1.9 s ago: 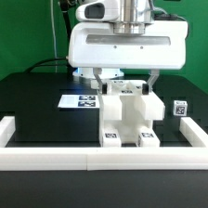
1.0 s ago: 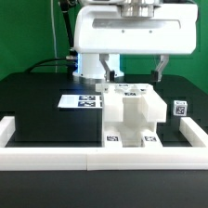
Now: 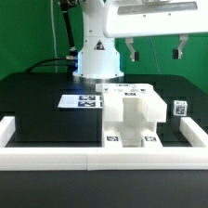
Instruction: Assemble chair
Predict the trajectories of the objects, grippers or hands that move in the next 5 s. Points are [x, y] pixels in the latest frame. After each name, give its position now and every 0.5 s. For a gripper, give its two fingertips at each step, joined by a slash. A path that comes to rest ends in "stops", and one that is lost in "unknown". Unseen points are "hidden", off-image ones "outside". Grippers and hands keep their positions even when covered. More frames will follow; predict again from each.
white tagged cube nut: [180, 108] [180, 108] [180, 108] [180, 108] [180, 108] [180, 108] [180, 108] [180, 108] [182, 108] [179, 103] [178, 81]
gripper: [141, 60]/[174, 58] [143, 63]/[175, 61] [160, 79]/[191, 79] [158, 79]/[188, 79] [171, 88]/[199, 89] [171, 99]/[198, 99] [170, 104]/[197, 105] [171, 107]/[198, 108] [176, 108]/[191, 109] [175, 106]/[187, 106] [172, 78]/[184, 78]

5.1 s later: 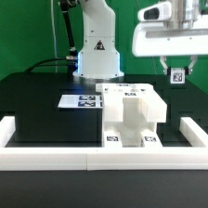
white tagged cube nut: [177, 76] [168, 73] [158, 70] [149, 68] [149, 69] [149, 71] [149, 73] [150, 79] [149, 82] stops
gripper: [172, 74]/[185, 74] [169, 76]/[182, 75] [147, 58]/[161, 57] [145, 64]/[159, 63] [137, 66]/[152, 65] [137, 68]/[152, 66] [141, 73]/[157, 72] [143, 79]/[158, 77] [142, 82]/[157, 81] stops

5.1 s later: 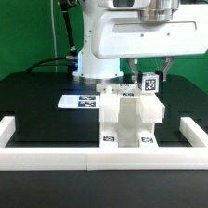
gripper: [141, 82]/[156, 81] [141, 81]/[157, 82] [141, 81]/[157, 83] [143, 80]/[156, 84] [137, 79]/[164, 85] [136, 80]/[172, 84] [135, 82]/[172, 82] [135, 84]/[168, 81] [136, 84]/[161, 81] [141, 83]/[157, 82] [141, 82]/[157, 83]

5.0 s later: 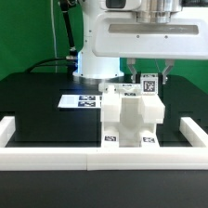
white chair assembly: [131, 116] [131, 116] [132, 116] [132, 116] [132, 116] [132, 116] [133, 116] [133, 116] [134, 116] stops
white tagged cube nut: [150, 84] [150, 84] [151, 84] [152, 84] [152, 84] [152, 84] [152, 84] [152, 84] [153, 84] [154, 84] [156, 85]
gripper: [141, 82]/[157, 83] [142, 82]/[157, 84] [144, 81]/[157, 85] [140, 79]/[170, 86] [136, 82]/[173, 84] [136, 83]/[171, 83] [139, 84]/[166, 82] [145, 83]/[161, 83] [145, 83]/[161, 84] [147, 82]/[160, 85] [149, 82]/[160, 86]

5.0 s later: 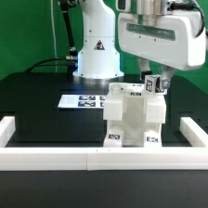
white chair assembly: [135, 115] [135, 115] [135, 115] [135, 115] [135, 115] [135, 115] [136, 115] [136, 115] [139, 115] stops
white tagged cube nut: [156, 85] [156, 85] [156, 85] [156, 85] [156, 85] [156, 85] [155, 85] [155, 85] [160, 85] [162, 85] [162, 85]
gripper: [149, 82]/[160, 86] [142, 81]/[171, 87] [140, 83]/[176, 86] [138, 84]/[175, 84] [138, 85]/[173, 83] [147, 85]/[163, 84] [147, 84]/[164, 85] [149, 83]/[164, 86] [154, 83]/[164, 87] [152, 82]/[169, 88] [147, 83]/[179, 87]

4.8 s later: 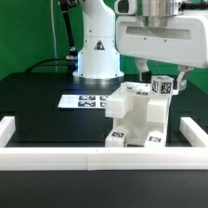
gripper: [149, 82]/[176, 88] [145, 84]/[181, 87] [142, 86]/[179, 85] [147, 86]/[171, 85] [151, 85]/[167, 85] [150, 85]/[166, 86] [154, 84]/[166, 87] [158, 84]/[168, 88] [152, 82]/[179, 89] [149, 83]/[185, 87] [148, 85]/[185, 85]

